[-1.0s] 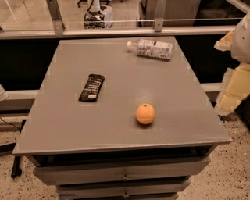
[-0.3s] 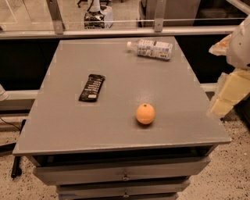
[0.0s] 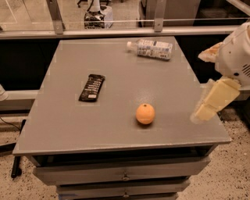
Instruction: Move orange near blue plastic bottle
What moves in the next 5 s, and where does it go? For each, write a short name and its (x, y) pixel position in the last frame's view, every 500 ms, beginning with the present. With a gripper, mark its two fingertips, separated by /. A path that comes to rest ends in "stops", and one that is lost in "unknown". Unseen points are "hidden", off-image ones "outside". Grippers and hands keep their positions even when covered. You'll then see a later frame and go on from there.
orange: (145, 114) (145, 114) (145, 114) (145, 114) (145, 114) (145, 114) (145, 114) (151, 110) (170, 98) (170, 95) (170, 92)
robot gripper with yellow fingers: (194, 120)/(199, 57) (171, 126)/(185, 70) (157, 130)/(175, 79) (147, 134)/(168, 86) (137, 137)/(161, 93) (135, 128)/(151, 102) (136, 122)/(146, 105) (143, 116)/(151, 101) (161, 105)/(169, 90) (162, 102)/(170, 87) (162, 99)/(170, 83)

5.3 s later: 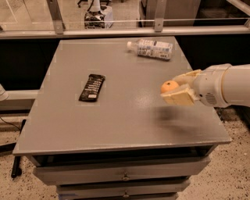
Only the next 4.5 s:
orange: (170, 90) (174, 73) (173, 60) (169, 57) (166, 56) (163, 56) (160, 58) (156, 60) stops
robot gripper with yellow fingers: (162, 96)/(171, 81) (165, 79)/(175, 65) (165, 65)/(174, 53) (161, 61)/(170, 50) (158, 60)/(168, 49) (156, 61)/(168, 48) (154, 65)/(175, 46) (152, 69)/(182, 44) (156, 71)/(189, 43) (163, 73)/(195, 44)

